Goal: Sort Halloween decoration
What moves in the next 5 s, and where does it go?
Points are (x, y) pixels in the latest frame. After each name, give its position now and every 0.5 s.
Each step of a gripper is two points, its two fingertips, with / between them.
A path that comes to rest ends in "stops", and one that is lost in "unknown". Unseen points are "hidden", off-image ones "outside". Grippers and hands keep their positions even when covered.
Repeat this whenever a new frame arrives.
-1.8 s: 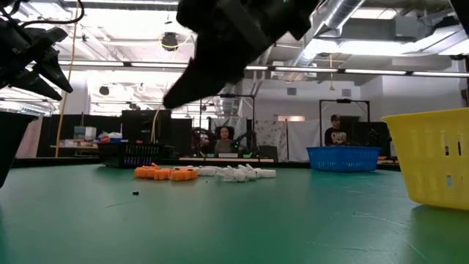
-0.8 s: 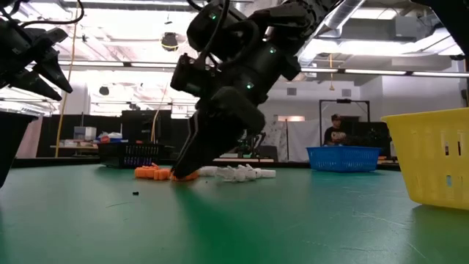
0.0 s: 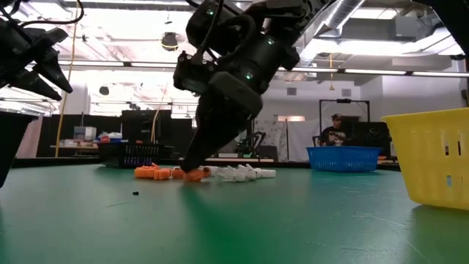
orange plastic toy figure: (194, 175) (192, 175) (192, 176) (193, 176) (259, 97) (340, 35) (454, 35) hidden hidden hidden hidden
robot's right gripper: (187, 170)/(187, 170) (185, 129)/(185, 129) (187, 163)/(187, 162) (202, 198)/(203, 194) (202, 133)/(203, 134) (351, 30)/(349, 33) outside outside outside outside/(441, 97) (225, 84)/(231, 98)

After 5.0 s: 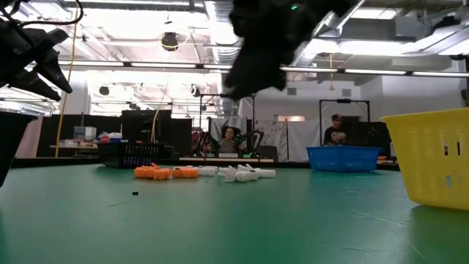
orange plastic toy figure: (185, 173) (185, 173) (185, 173) (186, 173) (187, 174) (200, 151) (218, 115) hidden hidden (460, 191) (460, 191)
robot's right gripper: (225, 84)/(231, 98) (166, 124)/(173, 129) (171, 165)/(176, 164) (174, 166)/(179, 165) (192, 186)/(196, 184) (195, 181)/(196, 181) (268, 62)/(267, 66) outside outside (391, 92)/(373, 108) (203, 101)/(212, 111)

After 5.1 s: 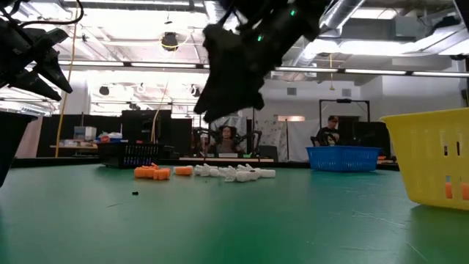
orange plastic toy figure: (183, 171) (183, 171) (183, 171) (183, 165) (196, 141) (263, 41) hidden (451, 96) hidden hidden hidden
robot's right gripper: (195, 111)/(205, 120) (174, 147)/(185, 148) (178, 158)/(189, 158) (181, 179)/(192, 178) (172, 147)/(173, 147) (228, 48)/(229, 51) outside outside outside (311, 51)/(316, 79) (167, 68)/(178, 82)

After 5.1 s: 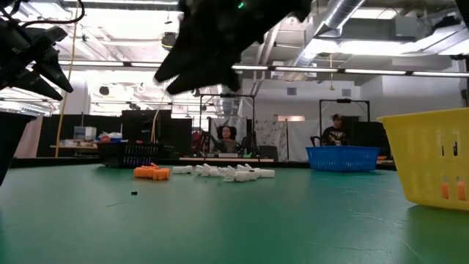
orange plastic toy figure: (162, 175) (162, 175) (162, 175) (162, 175) (163, 175) (167, 175) (173, 176) (178, 177) (178, 177) (177, 169) (172, 133)
robot's right gripper: (155, 80)/(167, 92) (149, 149)/(161, 152) (156, 154)/(169, 156) (163, 157)/(177, 158) (158, 164)/(174, 166) (179, 168)/(196, 170) (163, 125)/(170, 126) (170, 137)/(172, 137) (180, 181)/(180, 177) (182, 184)/(183, 183) (180, 156)/(180, 156)

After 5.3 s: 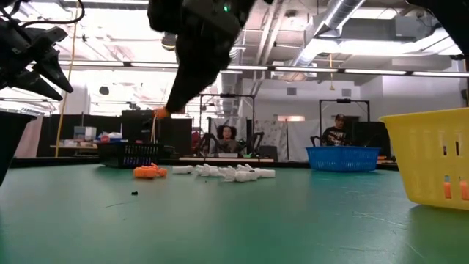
robot's right gripper: (171, 110)/(171, 110) (192, 47)/(192, 49) (208, 25)/(208, 27) outside outside outside outside outside outside outside (244, 27)/(249, 47)

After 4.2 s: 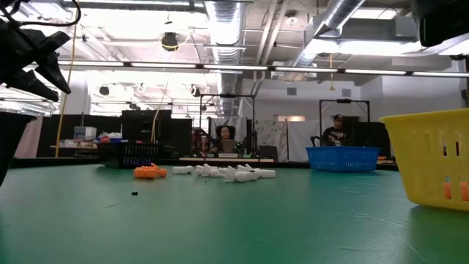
robot's right gripper: outside (380, 41)/(380, 72) (208, 47)/(213, 59) (148, 97)/(153, 101) (149, 158)/(153, 157) (151, 177)/(154, 175) (158, 178)/(163, 178) (181, 188)/(185, 188) (165, 182)/(169, 182) (167, 173)/(168, 173) (160, 110)/(161, 111)

